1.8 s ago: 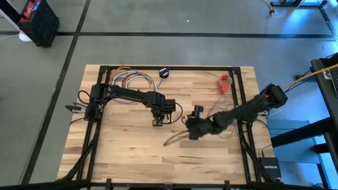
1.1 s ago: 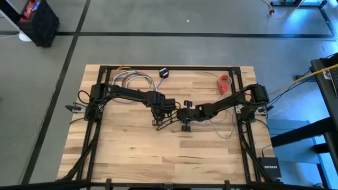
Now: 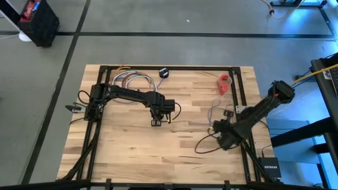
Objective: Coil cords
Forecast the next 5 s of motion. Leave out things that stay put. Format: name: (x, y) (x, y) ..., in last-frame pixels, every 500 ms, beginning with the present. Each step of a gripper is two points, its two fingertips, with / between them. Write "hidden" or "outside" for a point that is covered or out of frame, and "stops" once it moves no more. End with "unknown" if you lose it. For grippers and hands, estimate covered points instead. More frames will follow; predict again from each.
robot's right gripper: (218, 123)/(218, 123) (217, 124)/(218, 122) (199, 127)/(201, 118) (181, 128)/(181, 121) (177, 127)/(177, 125) (192, 127)/(192, 127) (216, 126)/(216, 126) (219, 128)/(220, 125) (205, 123)/(207, 115) (219, 122)/(222, 117) (200, 118)/(203, 112)

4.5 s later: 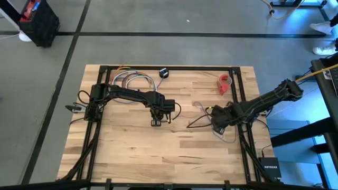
robot's right gripper: (219, 122)/(222, 117) (200, 118)/(203, 112) (203, 117)/(207, 111) (181, 116)/(182, 110) (175, 120)/(175, 113) (177, 118)/(177, 118) (188, 126)/(188, 125) (213, 127)/(213, 127) (217, 126)/(218, 123) (188, 123)/(190, 116) (187, 119)/(187, 113)

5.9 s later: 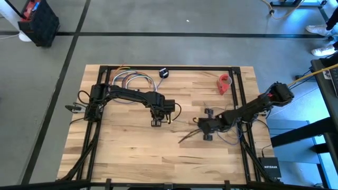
thin lavender cord: (219, 123) (217, 121) (216, 123) (216, 125) (216, 126) (216, 127) (216, 126) (216, 126) (215, 127) (215, 127) (213, 130)
round black puck with white label: hidden hidden hidden hidden hidden hidden hidden hidden hidden (176, 107) (185, 116)
robot's left gripper: (158, 114)/(158, 114) (156, 114)/(156, 114) (157, 113)/(157, 114) (157, 113)/(157, 114) (158, 113)/(158, 113) (159, 113)/(159, 113) (160, 112)/(160, 112) (159, 111)/(159, 111) (161, 106)/(161, 106) (167, 108)/(167, 108) (171, 109)/(171, 109)
robot's right gripper: (202, 126)/(202, 126) (225, 131)/(225, 131) (215, 131)/(215, 130) (194, 128)/(195, 122) (183, 129)/(183, 123) (185, 131)/(185, 130) (199, 139)/(199, 138) (208, 139)/(208, 139) (210, 145)/(210, 145) (208, 147)/(208, 145) (201, 144)/(201, 139)

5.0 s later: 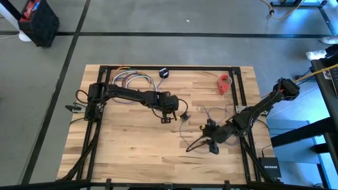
round black puck with white label: (185, 116) (185, 116) (185, 115) (185, 115) (184, 116) (184, 116) (183, 116) (181, 116) (178, 116) (177, 116) (176, 116)
robot's left gripper: (171, 109)/(171, 109) (180, 112)/(180, 112) (183, 114)/(183, 114) (183, 114)/(183, 114) (186, 118)/(186, 118) (184, 116)/(184, 116) (182, 118)/(182, 118) (181, 116)/(181, 116) (179, 118)/(179, 118) stops
robot's right gripper: (201, 144)/(201, 139) (191, 119)/(193, 115) (186, 115)/(187, 110) (196, 111)/(197, 107) (191, 132)/(191, 127) (190, 128)/(191, 123) (187, 114)/(189, 110) (189, 120)/(190, 116) (184, 117)/(186, 113) (185, 126)/(185, 122) (174, 134)/(175, 129)

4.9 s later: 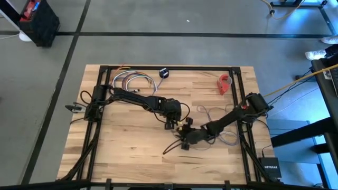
robot's left gripper: (176, 117)/(176, 117) (175, 117)/(175, 117) (175, 117)/(175, 117) (174, 110)/(174, 111) (176, 109)/(176, 109) (175, 112)/(175, 113) (174, 106)/(174, 107) (157, 105)/(157, 105) (145, 104)/(145, 104) (138, 104)/(138, 104) (136, 104)/(136, 104)
robot's right gripper: (176, 135)/(177, 130) (171, 132)/(173, 128) (176, 128)/(176, 128) (189, 136)/(189, 135) (189, 136)/(190, 133) (187, 137)/(188, 130) (187, 132)/(187, 124) (191, 120)/(192, 113) (197, 112)/(199, 105) (203, 108)/(205, 101) (205, 103)/(206, 99)

